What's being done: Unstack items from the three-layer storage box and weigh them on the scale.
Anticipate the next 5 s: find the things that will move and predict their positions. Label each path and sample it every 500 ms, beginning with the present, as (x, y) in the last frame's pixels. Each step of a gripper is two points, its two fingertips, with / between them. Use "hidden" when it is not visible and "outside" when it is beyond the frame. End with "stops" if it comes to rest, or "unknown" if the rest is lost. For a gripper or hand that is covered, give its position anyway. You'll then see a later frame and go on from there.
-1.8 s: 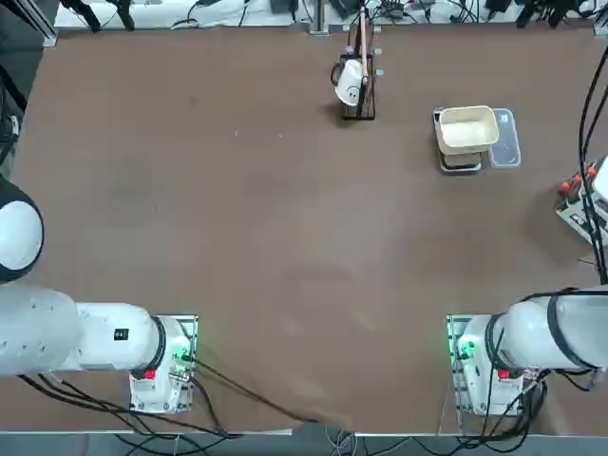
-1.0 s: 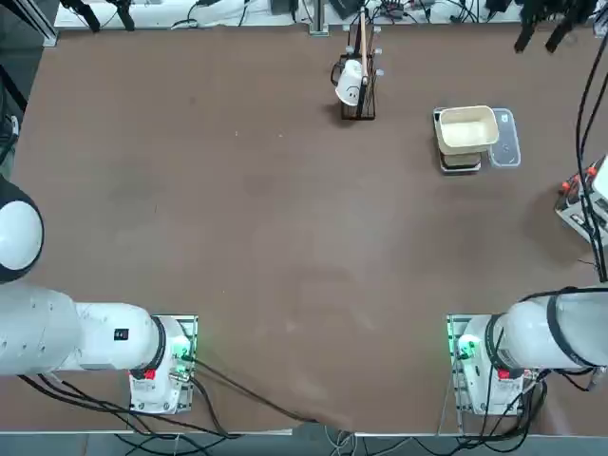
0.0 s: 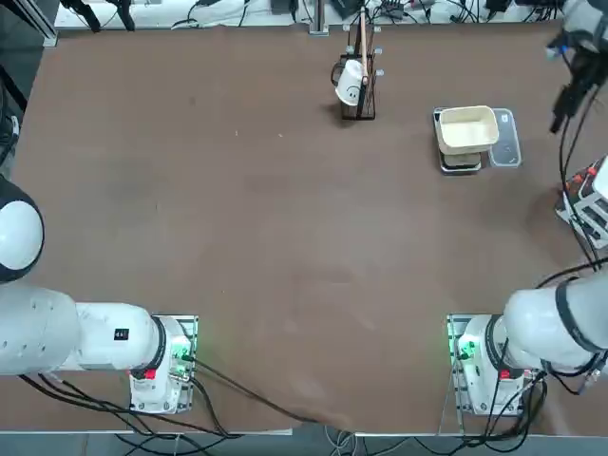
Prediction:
right gripper: (553, 131)/(568, 116) (574, 157)/(583, 143) (577, 165)/(586, 153) (580, 174)/(589, 163) stops

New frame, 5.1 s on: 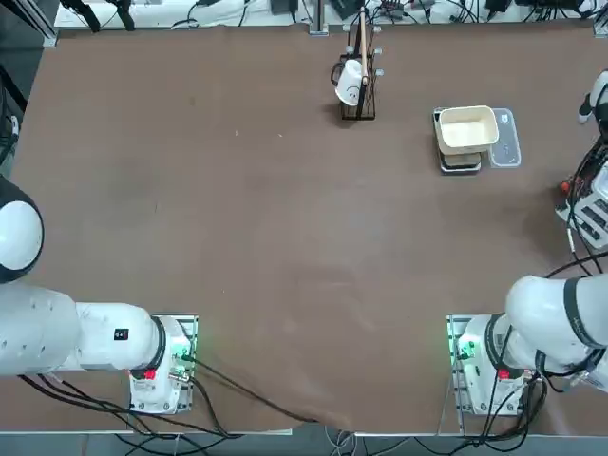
clear drawer with orange knob: (602, 182) (586, 166) (583, 164) (580, 161) stops
right gripper: (582, 170)/(586, 165) (565, 160)/(570, 154) (565, 154)/(570, 148) (565, 148)/(571, 142) (565, 142)/(571, 136) (573, 154)/(580, 145) (576, 160)/(584, 149) (573, 161)/(581, 150) (570, 163)/(578, 153) (568, 164)/(576, 155) (568, 164)/(574, 157)

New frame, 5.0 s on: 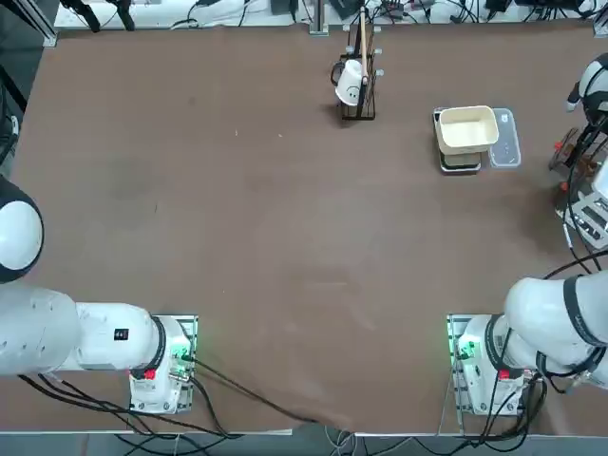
brown toy food piece: (578, 159) (584, 153) (570, 125) (524, 115) (484, 117) (472, 130) stops
right gripper: (568, 164)/(574, 157) (572, 152)/(578, 145) (556, 125)/(562, 118) (512, 113)/(521, 108) (475, 112)/(485, 109) (468, 118)/(486, 117) (477, 119)/(499, 115) (516, 134)/(530, 125) (540, 148)/(550, 137) (551, 160)/(559, 149) (561, 170)/(568, 160)

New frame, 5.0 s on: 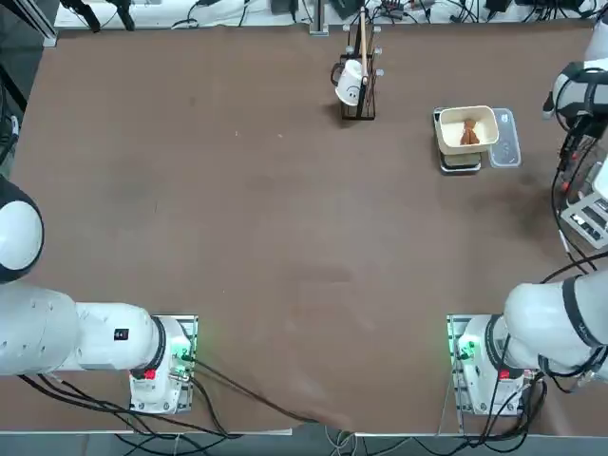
clear drawer with orange knob: (585, 166) (596, 177) (603, 184) stops
right gripper: (561, 170)/(568, 160) (568, 179)/(576, 168) (576, 185)/(582, 176) (577, 186)/(584, 177) (578, 185)/(585, 176) (569, 175)/(576, 166) (554, 166)/(561, 156) (557, 172)/(565, 162) (566, 182)/(574, 172) (570, 185)/(578, 176) (572, 185)/(578, 176)

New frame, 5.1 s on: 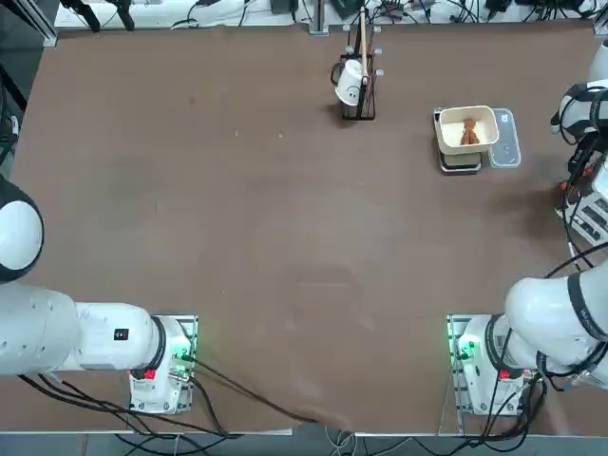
clear drawer with orange knob: (592, 192) (592, 192) (586, 187) (570, 173) (565, 169) stops
cream toy bun: hidden hidden hidden (561, 171) (556, 167) (556, 167) (556, 167) (556, 167) (556, 167) (556, 166) (553, 161)
right gripper: (572, 184)/(578, 177) (571, 182)/(576, 177) (564, 177)/(568, 172) (546, 164)/(551, 160) (539, 159)/(546, 152) (546, 159)/(556, 148) (562, 162)/(573, 150) (555, 173)/(566, 160) (551, 175)/(562, 162) (551, 173)/(561, 162) (547, 167)/(557, 156)

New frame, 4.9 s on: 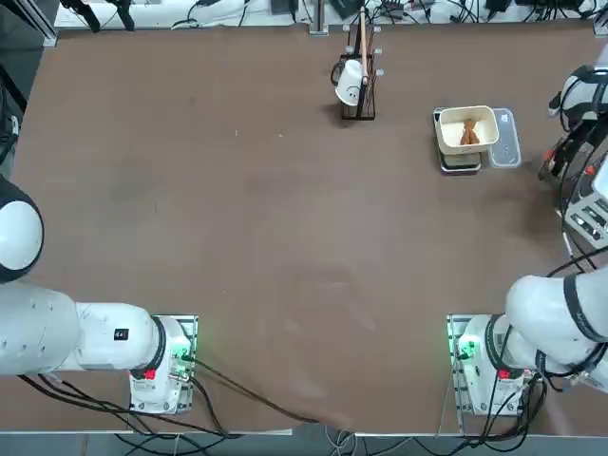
clear drawer with orange knob: (565, 169) (565, 169) (565, 169) (565, 169) (565, 169) (565, 169) (565, 169) (567, 170) (572, 175) (584, 185) (591, 191)
cream toy bun: (558, 164) (538, 151) (518, 137) (499, 127) (484, 131) stops
right gripper: (552, 170)/(561, 160) (532, 156)/(543, 146) (512, 142)/(525, 133) (494, 130)/(509, 122) (483, 125)/(502, 121) (493, 128)/(510, 123) (520, 139)/(531, 131) (531, 157)/(541, 146) (544, 171)/(552, 161) (560, 183)/(567, 174) (569, 189)/(575, 180)

